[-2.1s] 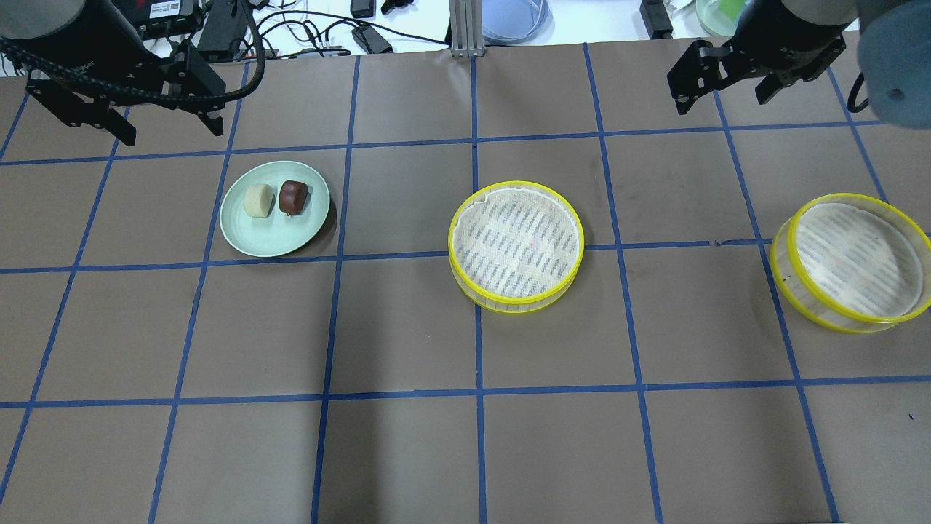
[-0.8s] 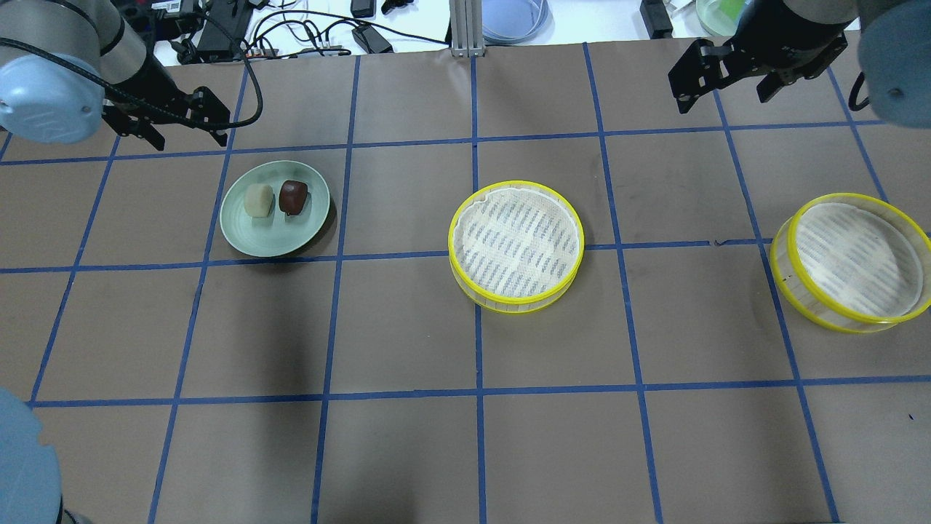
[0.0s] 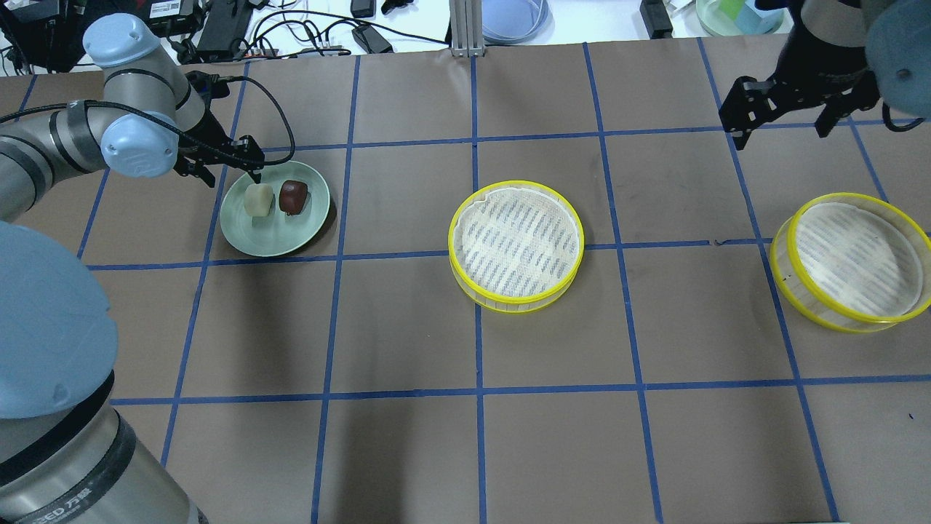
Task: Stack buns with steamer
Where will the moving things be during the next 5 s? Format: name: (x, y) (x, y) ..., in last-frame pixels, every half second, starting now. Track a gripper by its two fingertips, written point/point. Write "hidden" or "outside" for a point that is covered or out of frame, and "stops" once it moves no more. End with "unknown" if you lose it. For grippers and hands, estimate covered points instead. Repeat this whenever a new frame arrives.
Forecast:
white bun: (259, 199) (259, 199) (259, 199) (258, 194) (299, 178) (414, 172) (485, 211) (505, 234) (504, 254) (480, 265) (480, 265)
yellow-rimmed steamer tray: (852, 262) (852, 262) (852, 262) (852, 262) (852, 262) (854, 267) (860, 271) (861, 255) (814, 231) (726, 204) (579, 212)
robot's left gripper: (215, 184)/(257, 179) (227, 190)/(268, 183) (235, 198)/(274, 190) (252, 198)/(261, 197) (275, 167)/(278, 167) (420, 159)/(423, 159) (485, 216)/(488, 216) (476, 236)/(511, 232) (459, 231)/(514, 224) (383, 189)/(438, 182) (264, 162)/(316, 157)
robot's right gripper: (741, 145)/(818, 134) (812, 167)/(885, 153) (876, 216)/outside (913, 264)/outside (918, 272)/outside (924, 266)/outside outside outside (901, 210)/(906, 208) (793, 187)/(799, 186) (650, 203)/(655, 203)

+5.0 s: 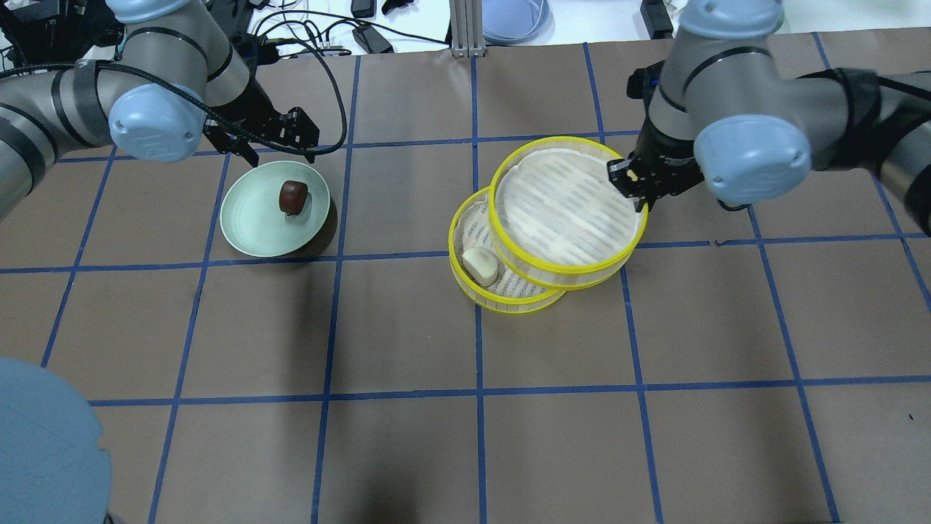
brown bun: (294, 196) (295, 197) (296, 197) (297, 198) (288, 189) (278, 179) (343, 194) (411, 210) (475, 222) (499, 220) (486, 231)
yellow-rimmed steamer tray: (567, 213) (551, 217) (535, 222) (519, 227) stops
robot's left gripper: (262, 164)/(313, 160) (265, 186)/(312, 184) (275, 192)/(317, 190) (283, 196)/(311, 195) (288, 193)/(293, 193) (276, 176)/(280, 176) (310, 170)/(314, 170) (417, 193)/(421, 193) (474, 216)/(478, 216) (488, 217)/(500, 217) (463, 214)/(514, 212)
robot's right gripper: (642, 206)/(647, 206) (591, 228)/(597, 228) (588, 223)/(593, 223) (586, 223)/(592, 223) (586, 227)/(593, 227) (572, 225)/(610, 224) (572, 190)/(636, 190) (597, 146)/(681, 149) (634, 123)/(723, 130) (691, 87)/(778, 98) (688, 48)/(772, 60)

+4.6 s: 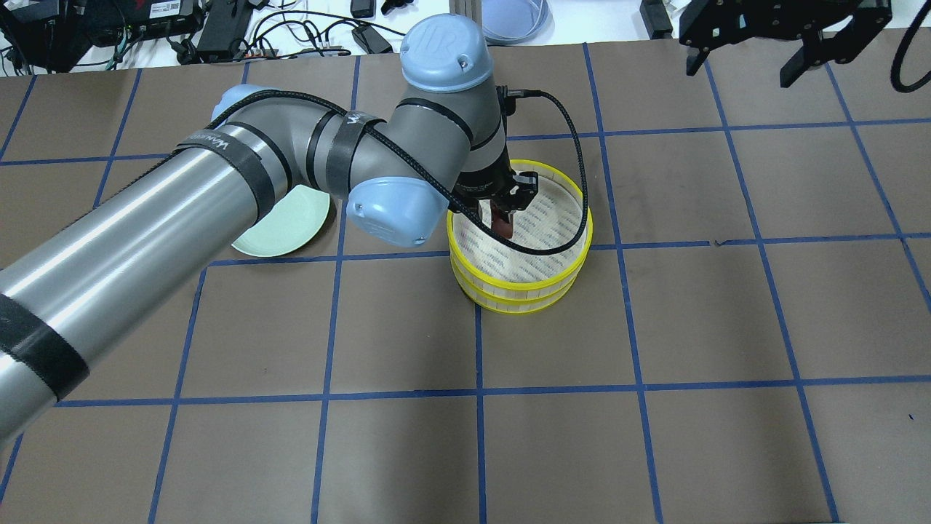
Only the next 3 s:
brown bun: (502, 220) (481, 234) (476, 237) stops
robot's left gripper: (483, 218)/(505, 217) (453, 211)/(512, 209) (413, 198)/(476, 198) (303, 166)/(375, 172) (186, 148)/(272, 151) (176, 131)/(254, 124) (187, 137)/(263, 129)
robot's right gripper: (691, 70)/(777, 81) (687, 50)/(771, 62) (680, 61)/(763, 74) (679, 69)/(761, 81) stops

